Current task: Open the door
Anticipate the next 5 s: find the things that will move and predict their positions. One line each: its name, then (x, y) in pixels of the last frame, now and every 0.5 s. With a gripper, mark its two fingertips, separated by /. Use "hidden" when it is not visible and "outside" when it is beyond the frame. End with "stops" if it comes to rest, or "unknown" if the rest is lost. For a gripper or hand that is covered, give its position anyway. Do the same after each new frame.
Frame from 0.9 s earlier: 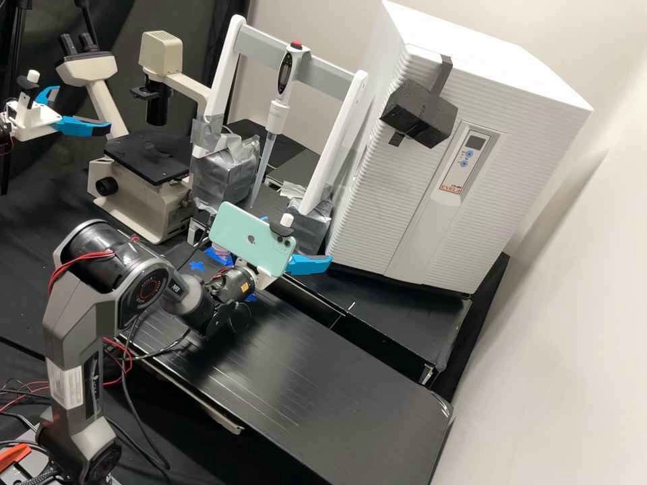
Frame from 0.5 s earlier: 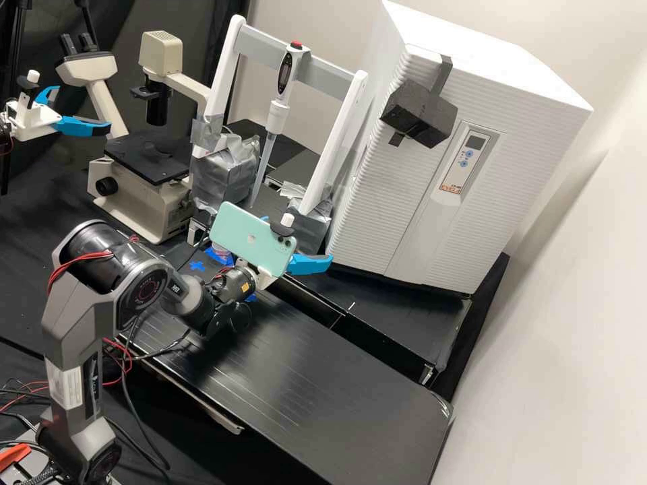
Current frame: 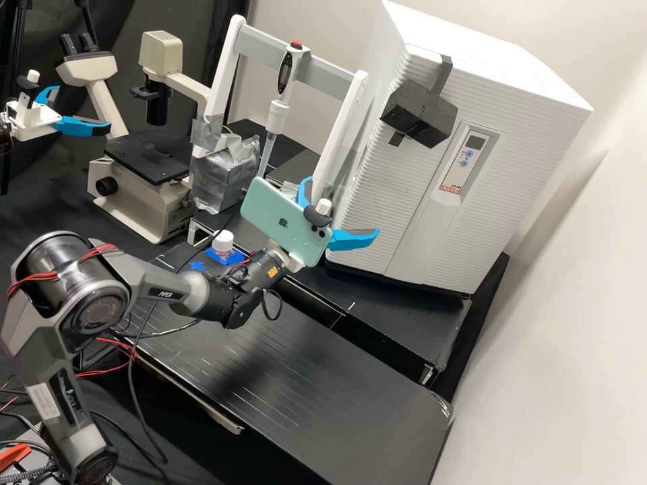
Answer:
white incubator door: (451, 173) (451, 173) (451, 173) (451, 173) (451, 173) (451, 173) (451, 173) (452, 174) (456, 181) (467, 196) (476, 205)
right gripper: (379, 231)/(311, 178) (409, 204)/(340, 150) (420, 207)/(354, 152) (420, 207)/(362, 158) (411, 197)/(364, 158) (403, 188)/(366, 158) (398, 182)/(367, 158) (399, 182)/(368, 160) (403, 195)/(375, 175) (414, 229)/(395, 210) (418, 255)/(404, 237)

